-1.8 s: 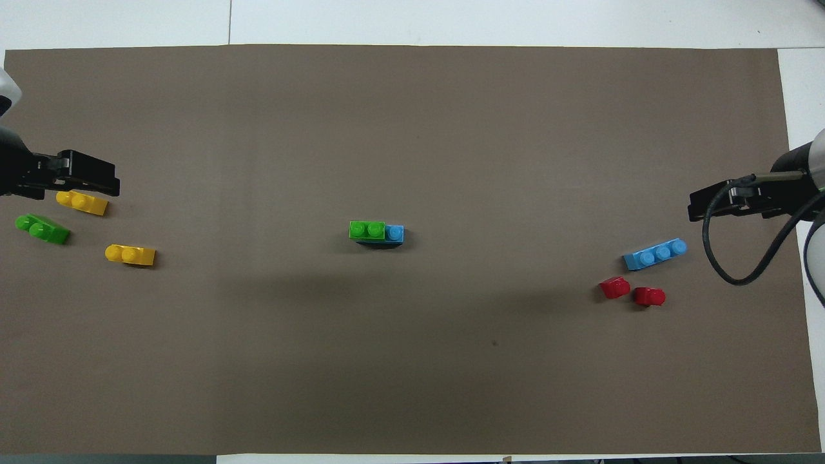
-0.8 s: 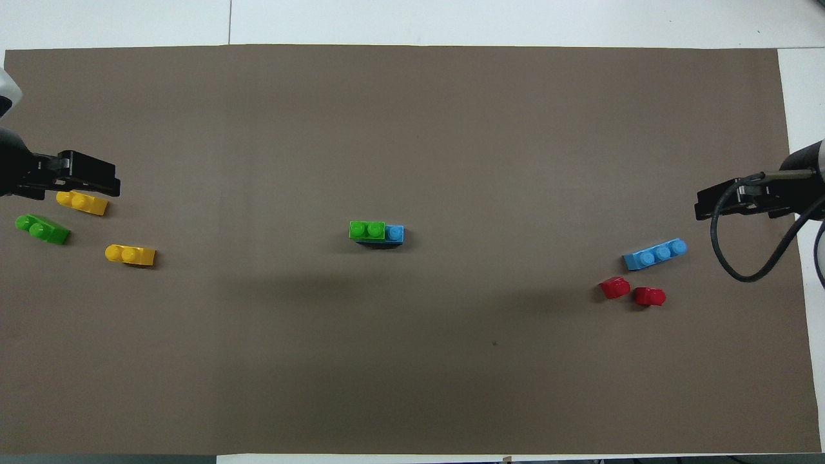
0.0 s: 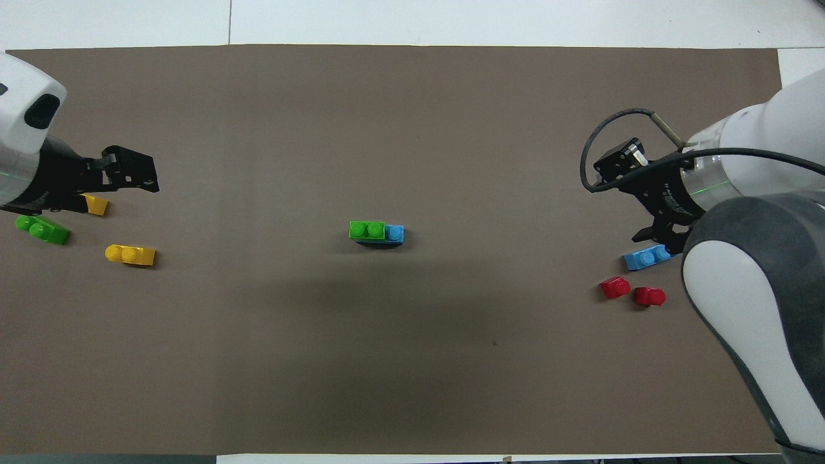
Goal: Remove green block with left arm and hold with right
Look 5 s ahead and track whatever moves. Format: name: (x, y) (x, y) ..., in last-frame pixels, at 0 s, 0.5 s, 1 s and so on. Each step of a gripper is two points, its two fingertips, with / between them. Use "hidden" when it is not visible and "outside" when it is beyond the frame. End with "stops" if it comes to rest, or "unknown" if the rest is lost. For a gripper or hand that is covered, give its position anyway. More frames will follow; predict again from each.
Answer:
green block: (367, 231) (367, 231) (367, 231) (367, 231) (367, 231) (368, 232) (367, 240) (368, 241) (369, 240) (352, 236) (314, 224)
long blue block: (379, 236) (379, 236) (379, 236) (379, 236) (379, 236) (379, 237) (378, 243) (379, 242) (380, 241) (381, 238) (417, 220)
robot's left gripper: (149, 183)/(82, 202) (221, 175)/(179, 225) (288, 179)/(275, 237) (324, 179)/(322, 233) (345, 193)/(347, 244) (358, 213)/(362, 260) (358, 214)/(362, 258) (359, 219)/(360, 252) (361, 231)/(361, 248) (351, 228)/(350, 246) (307, 214)/(304, 233)
robot's right gripper: (638, 233)/(597, 189) (545, 232)/(531, 180) (464, 234)/(461, 185) (427, 250)/(425, 205) (412, 257)/(410, 214) (398, 259)/(397, 220) (388, 252)/(386, 236) (390, 250)/(389, 233) (392, 247)/(391, 231) (392, 247)/(390, 231) (412, 228)/(411, 211)

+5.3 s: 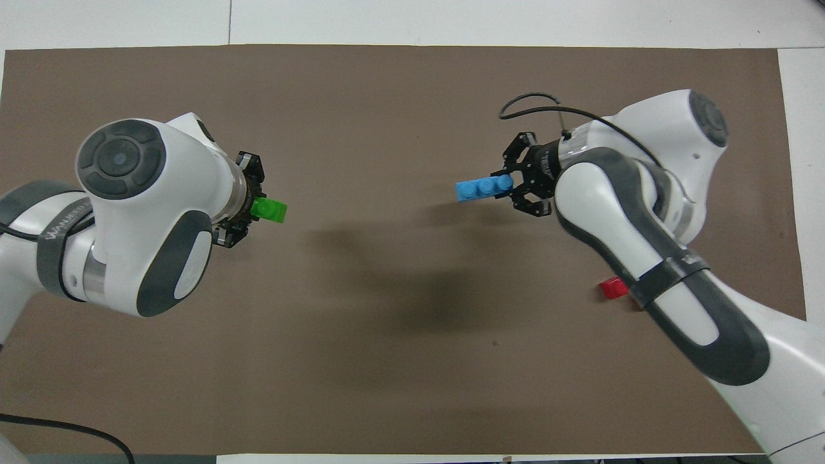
green block: (268, 209) (196, 194) (162, 186) (150, 181) (154, 185) (154, 187) (149, 192) stops
long blue block: (485, 188) (577, 190) (601, 200) (600, 208) stops
robot's left gripper: (259, 195)/(254, 214) (178, 175)/(169, 192) (151, 167)/(141, 182) (149, 166)/(140, 180) (153, 172)/(144, 186) (151, 170)/(142, 189) (153, 153)/(129, 191) (151, 151)/(127, 190) (139, 147)/(101, 179) (112, 163)/(55, 181) (87, 199)/(17, 211)
robot's right gripper: (495, 195)/(492, 178) (607, 197)/(603, 181) (617, 206)/(613, 190) (611, 213)/(607, 197) (621, 216)/(612, 176) (653, 200)/(630, 151) (702, 208)/(648, 181) (746, 198)/(681, 198) (763, 197)/(695, 198) (758, 198)/(691, 199) (754, 202)/(688, 203)

